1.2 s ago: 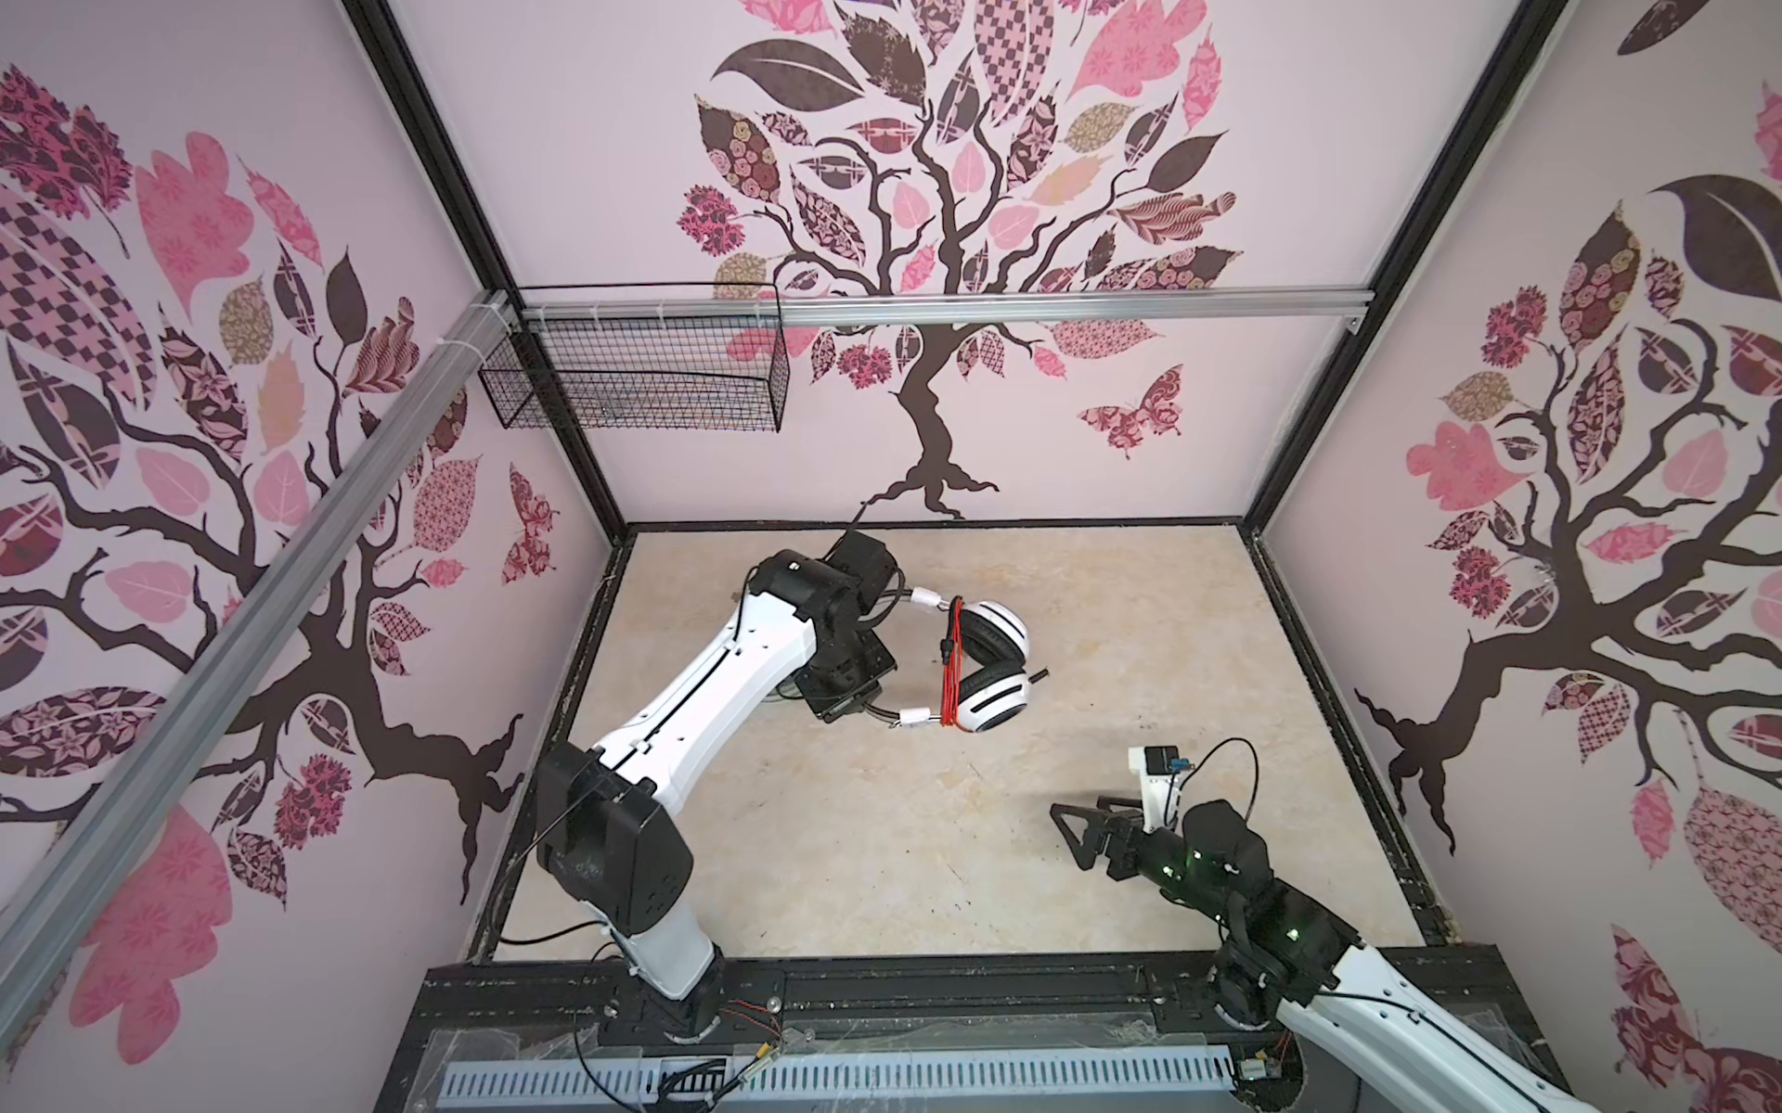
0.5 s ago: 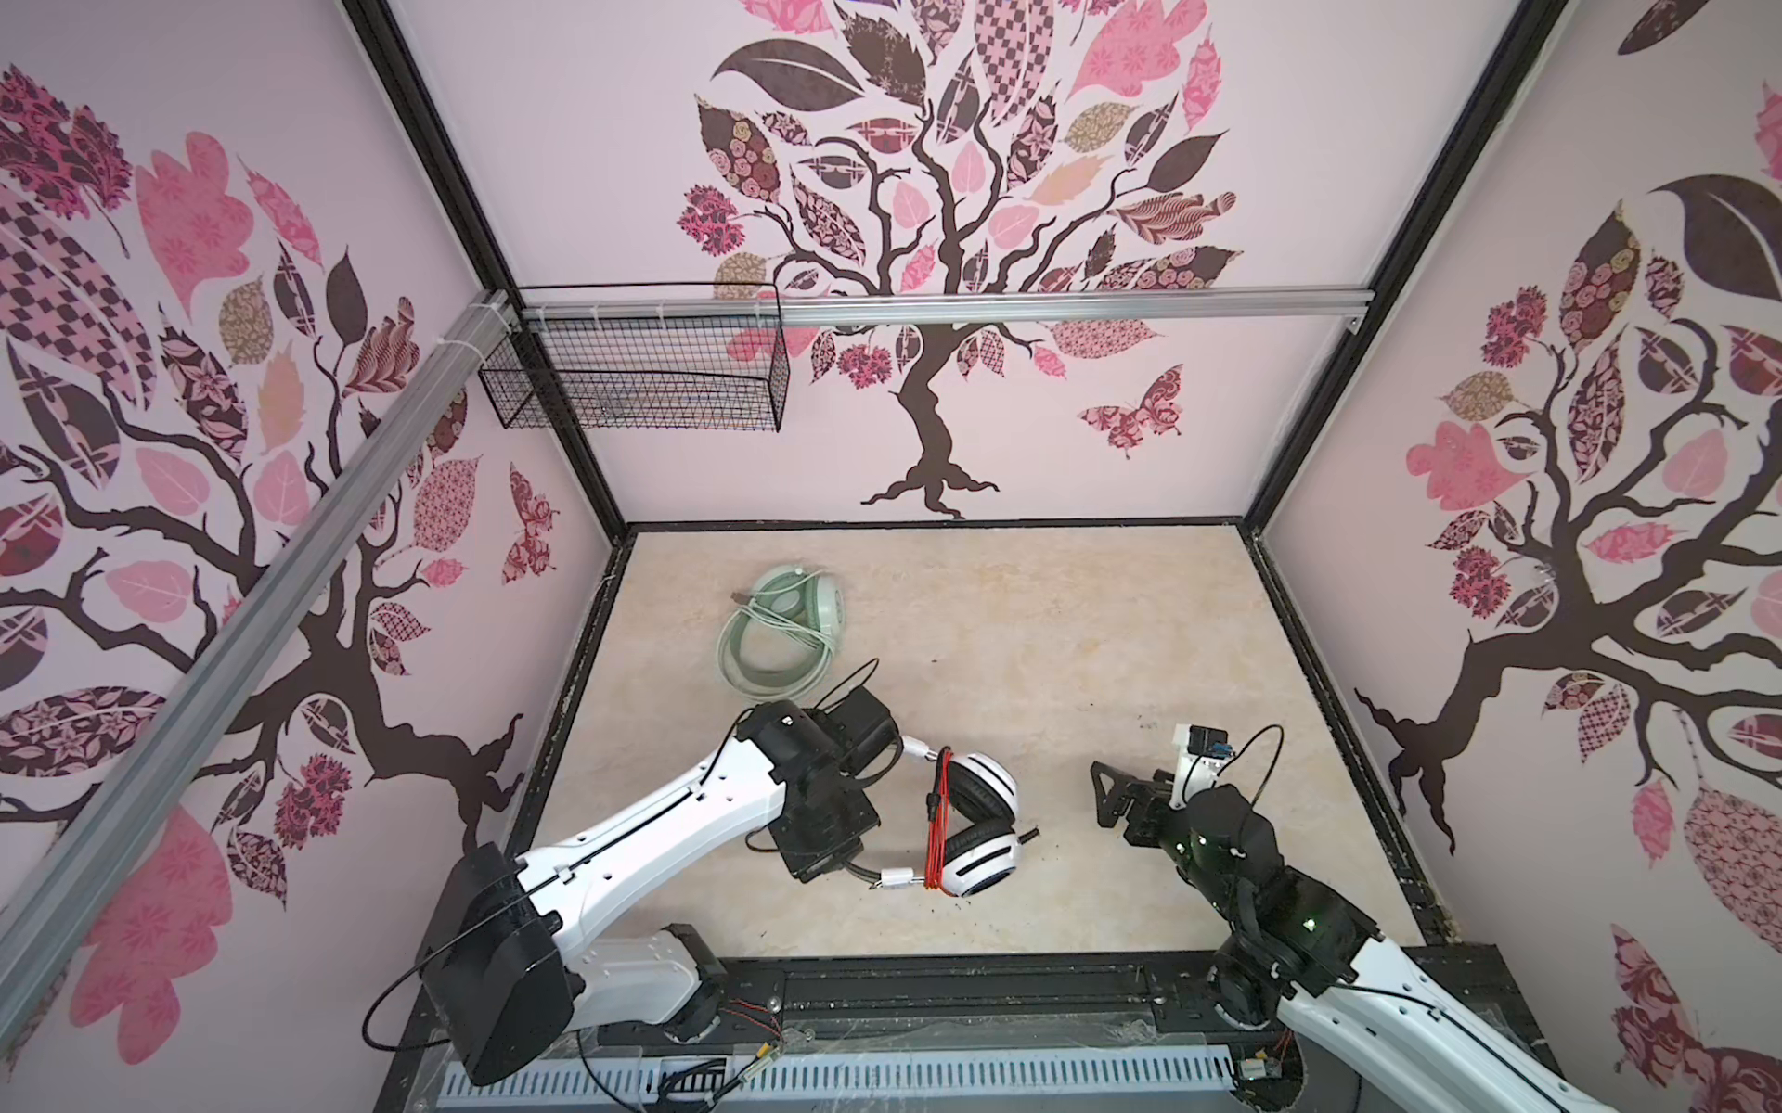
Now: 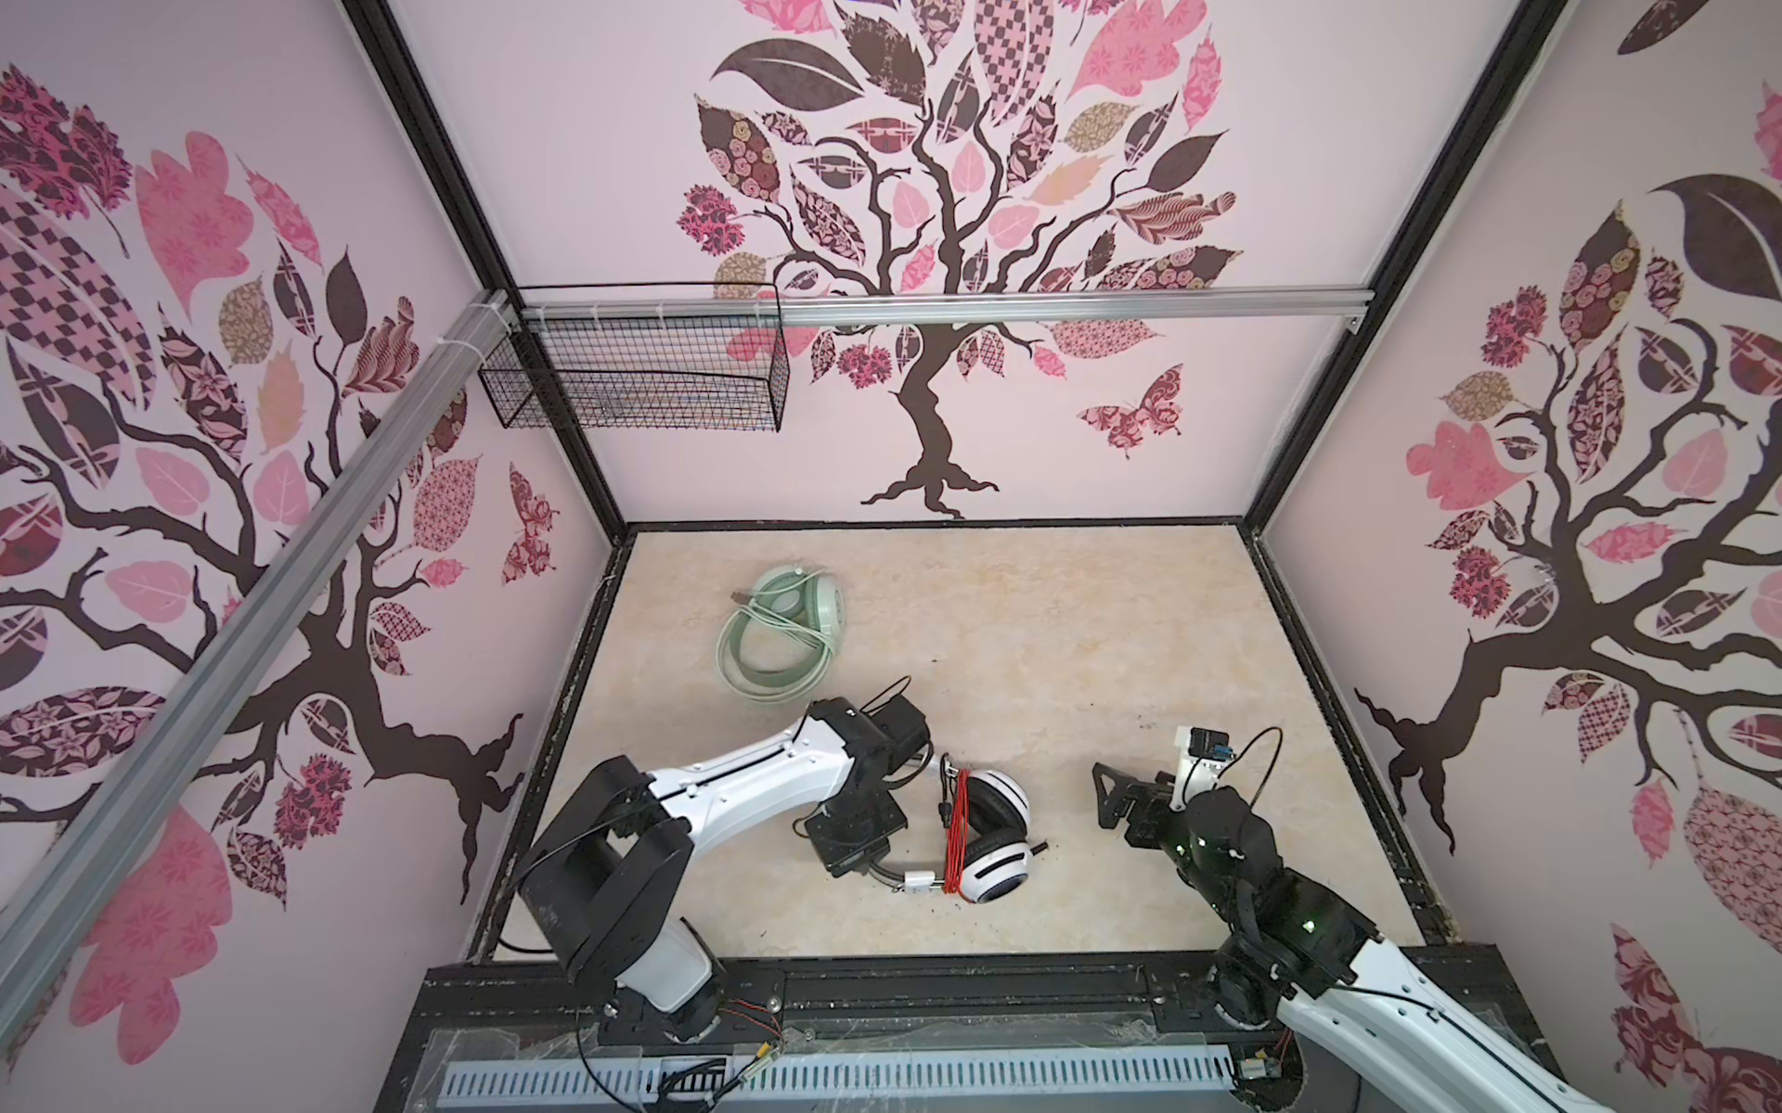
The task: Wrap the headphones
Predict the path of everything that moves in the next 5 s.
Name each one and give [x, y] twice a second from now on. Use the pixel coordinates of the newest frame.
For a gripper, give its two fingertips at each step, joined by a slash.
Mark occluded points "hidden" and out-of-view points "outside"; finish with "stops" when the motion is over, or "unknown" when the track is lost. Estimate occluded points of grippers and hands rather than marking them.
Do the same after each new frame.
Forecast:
white and black headphones with red cable: [947, 829] [949, 787] [967, 759] [969, 728] [976, 692] stops
robot's left gripper: [865, 870]/[868, 868] [872, 828]/[875, 827] [893, 799]/[895, 797] [895, 773]/[898, 772] [914, 732]/[916, 730] [914, 732]/[917, 730] [912, 731]/[921, 726] [901, 725]/[933, 714] [864, 667]/[929, 650] [741, 666]/[807, 654] [691, 660]/[765, 660]
robot's right gripper: [1096, 768]/[1157, 776] [1096, 768]/[1157, 776] [1094, 770]/[1154, 777] [1092, 771]/[1153, 777] [1091, 772]/[1150, 778] [1091, 771]/[1150, 777] [1092, 772]/[1151, 778] [1096, 768]/[1156, 775] [1108, 704]/[1173, 722] [1185, 705]/[1257, 729] [1192, 682]/[1266, 707]

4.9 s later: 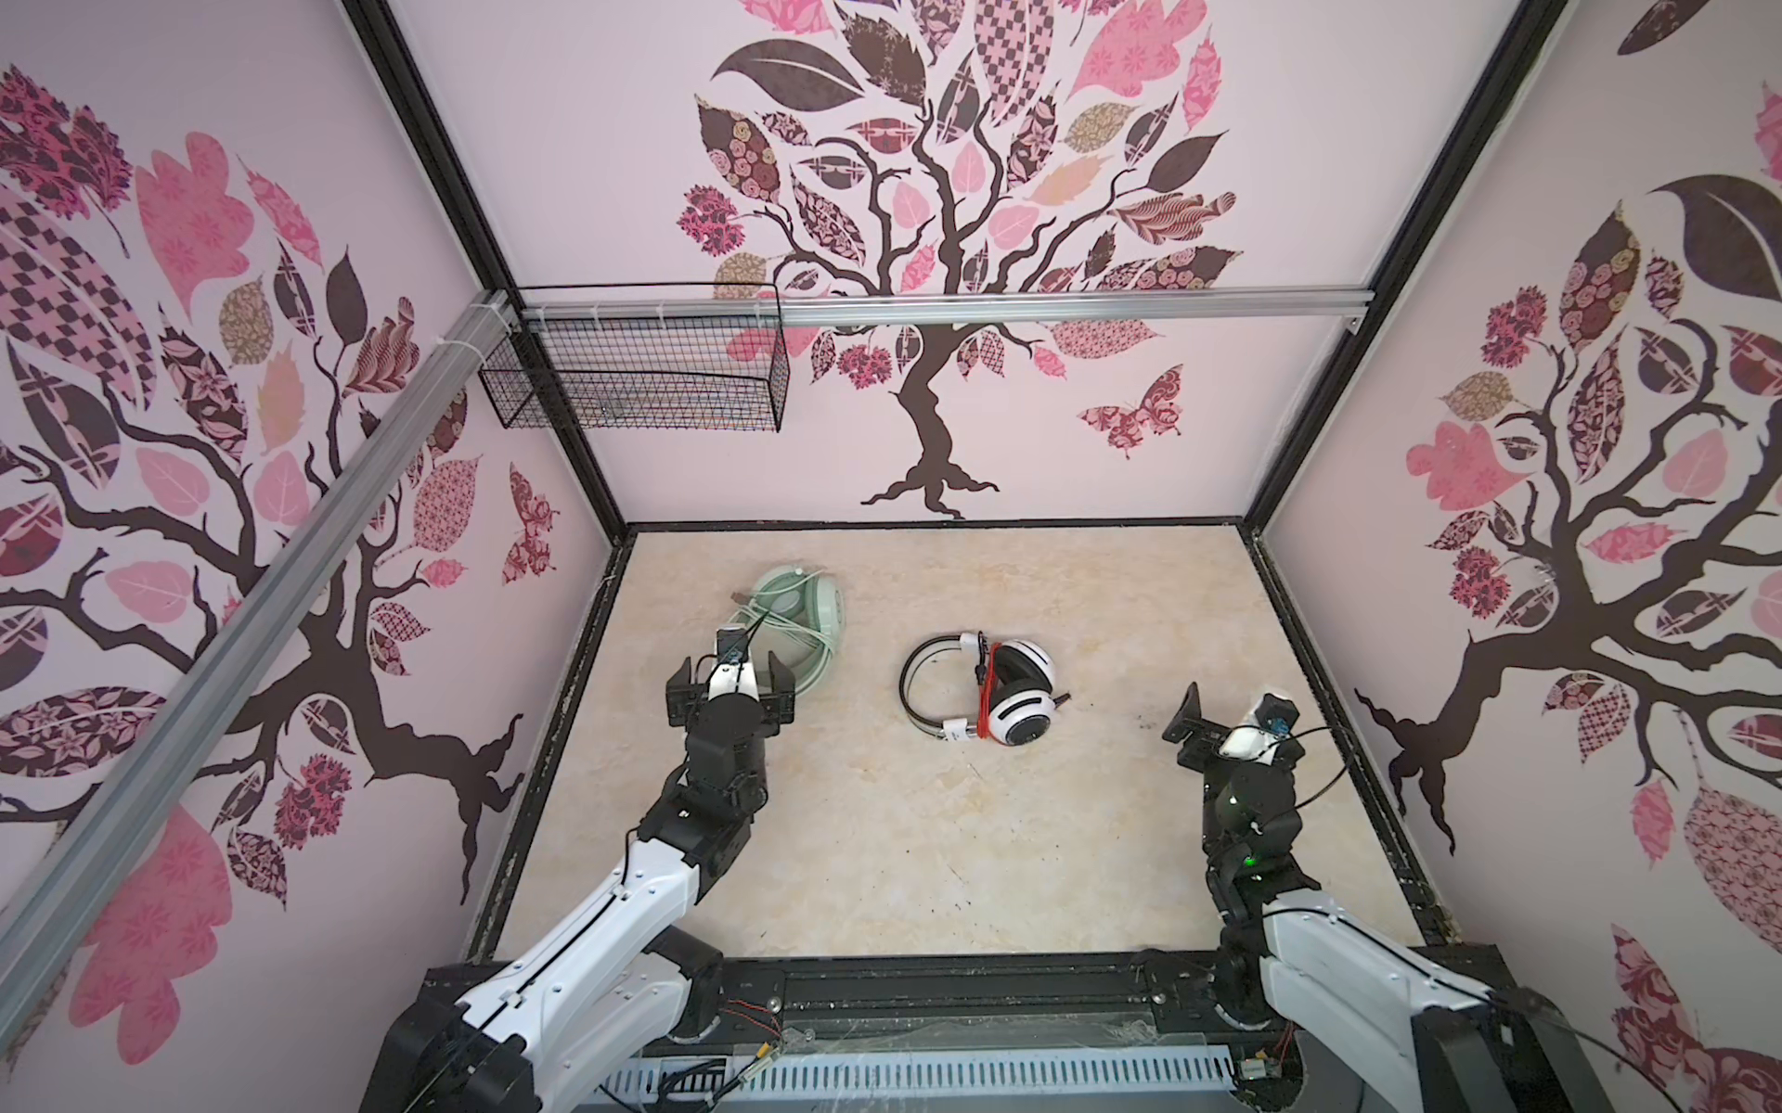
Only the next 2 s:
robot's left gripper: [693, 660]/[769, 655] [669, 664]/[741, 654] [641, 696]/[706, 672] [668, 681]/[732, 666] [673, 671]/[737, 659]
robot's right gripper: [1194, 686]/[1269, 711] [1180, 682]/[1253, 704] [1149, 674]/[1221, 684] [1144, 663]/[1214, 673] [1134, 681]/[1201, 682]

